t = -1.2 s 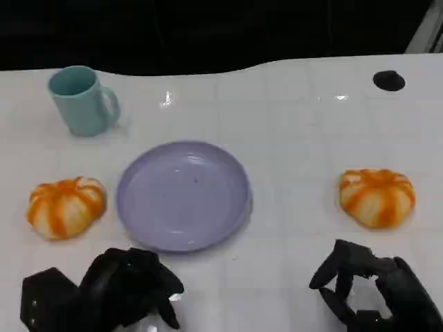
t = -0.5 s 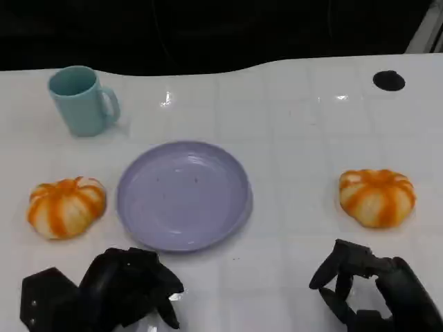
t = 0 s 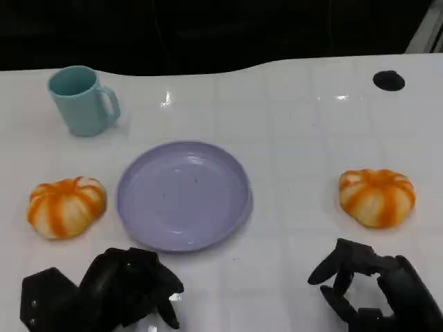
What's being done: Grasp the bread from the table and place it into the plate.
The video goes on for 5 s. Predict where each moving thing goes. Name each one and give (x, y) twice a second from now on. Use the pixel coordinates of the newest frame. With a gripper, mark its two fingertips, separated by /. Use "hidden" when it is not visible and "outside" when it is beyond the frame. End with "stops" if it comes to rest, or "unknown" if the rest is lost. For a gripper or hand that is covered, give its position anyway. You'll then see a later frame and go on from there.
orange striped bread roll: (377, 198) (377, 198) (377, 198) (377, 198) (377, 197) (376, 193) (369, 191) (343, 175) (283, 159) (243, 171) (202, 183)
right gripper: (322, 287)/(309, 282) (338, 273)/(324, 243) (355, 258)/(340, 204) (367, 245)/(351, 173) (364, 236)/(349, 170) (364, 225)/(353, 172) (357, 223)/(346, 188) (332, 208)/(322, 178) (278, 194)/(265, 164) (240, 205)/(221, 169) (203, 216)/(177, 174)

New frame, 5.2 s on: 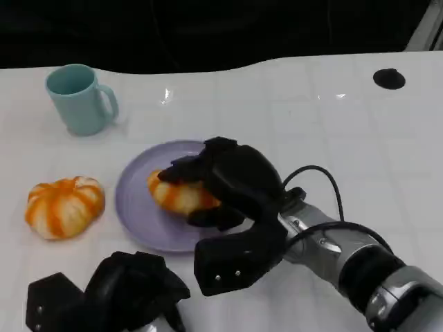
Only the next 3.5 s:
orange striped bread roll: (186, 188) (190, 201) (193, 212) stops
right gripper: (188, 220)/(159, 176) (191, 227)/(162, 171) (202, 237)/(174, 175) (248, 257)/(225, 218) (294, 278)/(276, 261) (332, 297)/(318, 299) (330, 297)/(316, 298) (326, 294)/(312, 295)

